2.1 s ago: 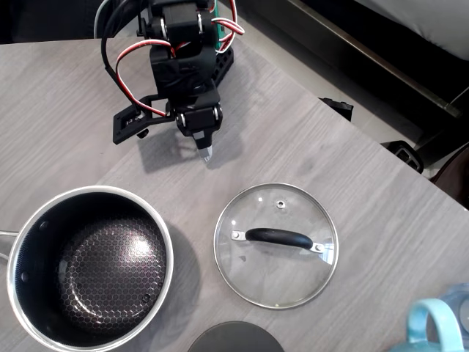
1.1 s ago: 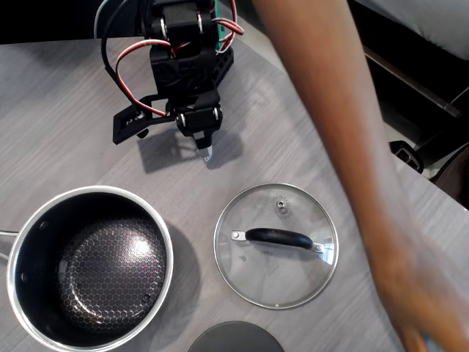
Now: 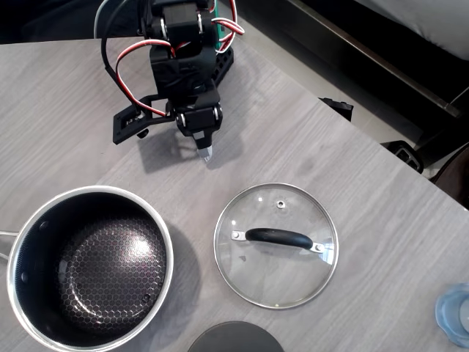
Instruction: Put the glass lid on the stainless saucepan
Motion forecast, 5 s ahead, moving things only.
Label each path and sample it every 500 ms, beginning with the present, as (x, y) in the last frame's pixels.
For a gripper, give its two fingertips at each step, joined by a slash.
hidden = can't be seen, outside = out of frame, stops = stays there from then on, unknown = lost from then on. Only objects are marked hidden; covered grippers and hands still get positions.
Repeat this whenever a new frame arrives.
glass lid with black handle: (276, 246) (276, 246) (276, 246) (276, 246) (276, 246) (276, 246) (276, 246) (276, 244) (276, 239) (282, 246) (254, 270)
gripper: (205, 155)/(205, 155) (205, 155)/(205, 155) (204, 155)/(204, 155) (215, 171)/(215, 171) (281, 203)/(281, 204) (307, 240)/(307, 261) (296, 223)/(295, 244) (280, 224)/(277, 245) (276, 224)/(275, 230) (284, 222)/(284, 229) (276, 236)/(275, 243)

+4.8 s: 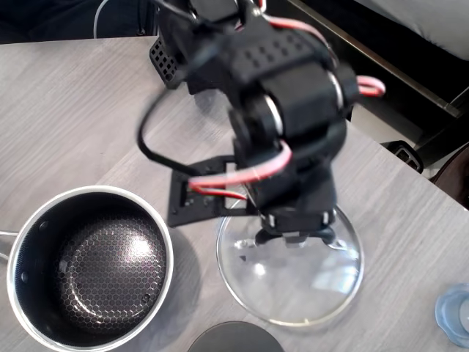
glass lid with black handle: (290, 256) (199, 281) (107, 268) (88, 267) (93, 262) (104, 261) (98, 262) (95, 263) stops
gripper: (295, 225)/(294, 232) (220, 246)/(217, 253) (110, 243)/(103, 249) (67, 237)/(59, 242) (70, 245)/(63, 251) (67, 250)/(60, 256) (56, 252)/(55, 252) (63, 250)/(62, 251) (73, 256)/(59, 268) (53, 254)/(35, 267) (71, 271)/(61, 280)

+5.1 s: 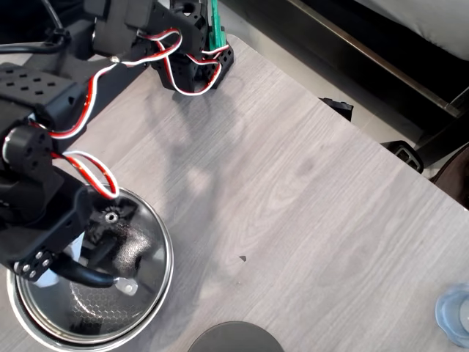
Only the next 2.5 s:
glass lid with black handle: (95, 264) (91, 268) (90, 269) stops
gripper: (69, 271)/(64, 275) (66, 273)/(62, 277) (57, 274)/(53, 277) (64, 276)/(60, 279) (54, 272)/(4, 311) (73, 191)/(22, 225)

